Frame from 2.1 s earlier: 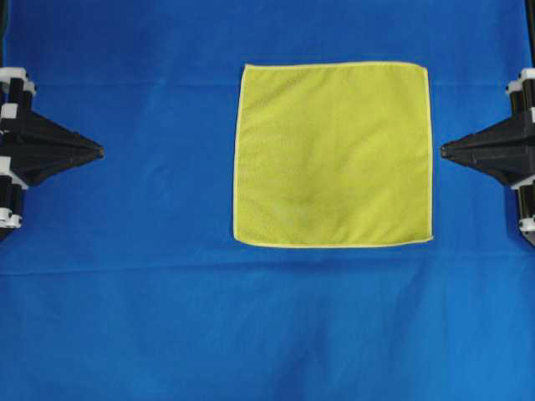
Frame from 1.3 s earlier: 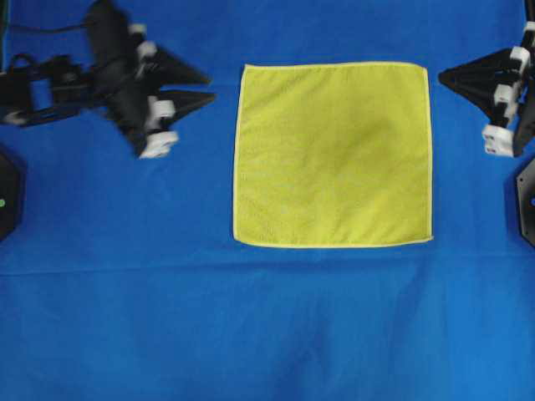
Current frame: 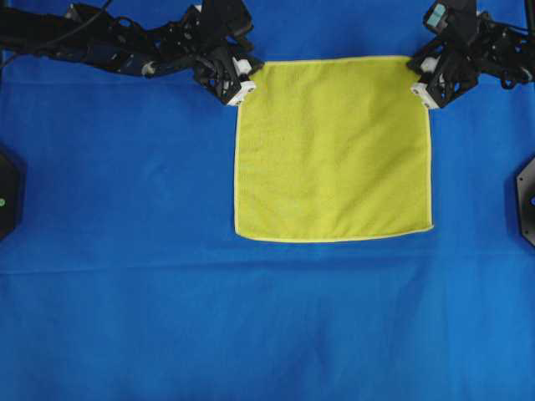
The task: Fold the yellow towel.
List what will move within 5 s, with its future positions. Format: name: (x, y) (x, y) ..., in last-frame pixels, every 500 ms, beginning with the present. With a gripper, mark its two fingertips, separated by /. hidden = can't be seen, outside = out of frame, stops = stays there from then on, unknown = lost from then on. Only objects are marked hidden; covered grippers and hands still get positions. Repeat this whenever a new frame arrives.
yellow towel: (334, 150) (334, 148) (335, 147) (336, 165) (336, 187) (335, 187) (335, 188) (334, 188) (334, 187) (331, 183) (331, 172)
robot's left gripper: (253, 44)/(266, 65) (256, 53)/(259, 58) (260, 43)/(263, 48) (256, 122)/(257, 129) (259, 190)/(259, 197) (258, 204)/(258, 213) (254, 197)/(252, 239) (241, 128)/(247, 169) (245, 121)/(254, 156) (240, 139)/(243, 150) (236, 136)/(238, 144)
robot's right gripper: (409, 70)/(426, 49) (420, 61)/(430, 49) (428, 62)/(438, 50) (424, 134)/(432, 121) (423, 186)/(428, 172) (416, 204)/(421, 189) (411, 232)/(422, 190) (420, 165)/(440, 126) (412, 161)/(433, 125) (414, 151)/(423, 136) (421, 142)/(428, 130)

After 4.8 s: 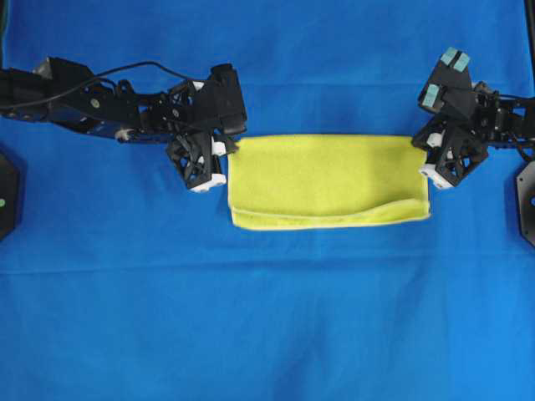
yellow towel: (329, 180) (335, 160) (342, 139) (356, 129) (346, 122) (358, 128) (395, 143) (363, 163) (336, 172) (319, 176) (312, 178)
robot's left gripper: (238, 139)/(239, 147) (233, 126)/(235, 135) (235, 124)/(236, 132) (268, 172)/(268, 181) (332, 224)/(330, 235) (365, 229)/(364, 240) (423, 248)/(422, 258) (346, 258)/(346, 268) (307, 267)/(307, 276) (309, 247)/(304, 295) (281, 230)/(275, 279)
robot's right gripper: (418, 148)/(425, 136) (430, 119)/(438, 105) (450, 101)/(459, 87) (436, 62)/(447, 49) (368, 14)/(379, 1) (364, 11)/outside (401, 34)/(412, 21) (321, 64)/(329, 50) (292, 77)/(299, 62) (283, 95)/(298, 53) (293, 103)/(308, 55)

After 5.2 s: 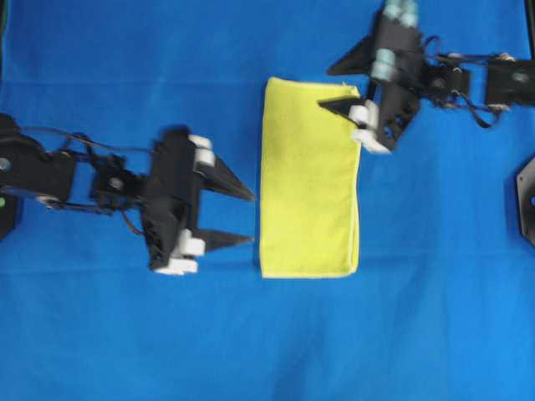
yellow towel: (310, 179) (310, 179) (310, 179) (310, 178) (310, 177) (308, 170) (305, 161) (304, 164) (303, 181) (301, 203) (301, 206)
robot's left gripper: (260, 197)/(255, 248) (191, 124)/(195, 171) (198, 124)/(202, 170) (249, 71)/(262, 111) (273, 70)/(288, 104) (275, 82)/(278, 88) (279, 66)/(282, 73) (272, 70)/(275, 77) (263, 125)/(264, 133) (261, 209)/(261, 217) (266, 217)/(265, 228)
robot's right gripper: (312, 114)/(327, 64) (377, 145)/(389, 95) (379, 143)/(392, 95) (358, 96)/(380, 56) (337, 102)/(358, 66) (345, 95)/(353, 82) (352, 83)/(360, 70) (349, 73)/(358, 60) (347, 122)/(354, 107) (343, 209)/(346, 192) (339, 219)/(342, 202)

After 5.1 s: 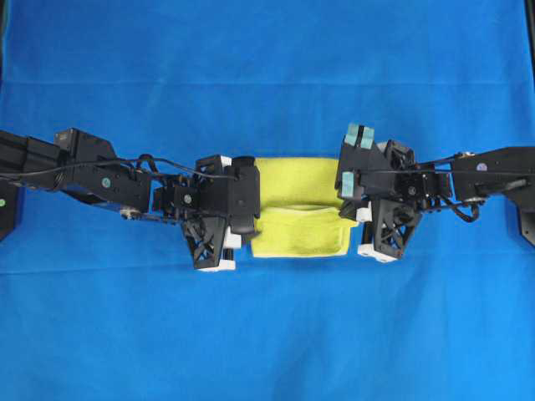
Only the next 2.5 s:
robot's left gripper: (266, 212)/(266, 237) (265, 219)/(263, 254) (240, 233)/(232, 273) (160, 177)/(152, 221) (83, 160)/(76, 202) (81, 155)/(76, 195)
robot's right gripper: (338, 222)/(341, 205) (337, 257)/(340, 212) (351, 278)/(347, 226) (420, 219)/(414, 161) (456, 198)/(454, 144) (452, 200)/(450, 149)

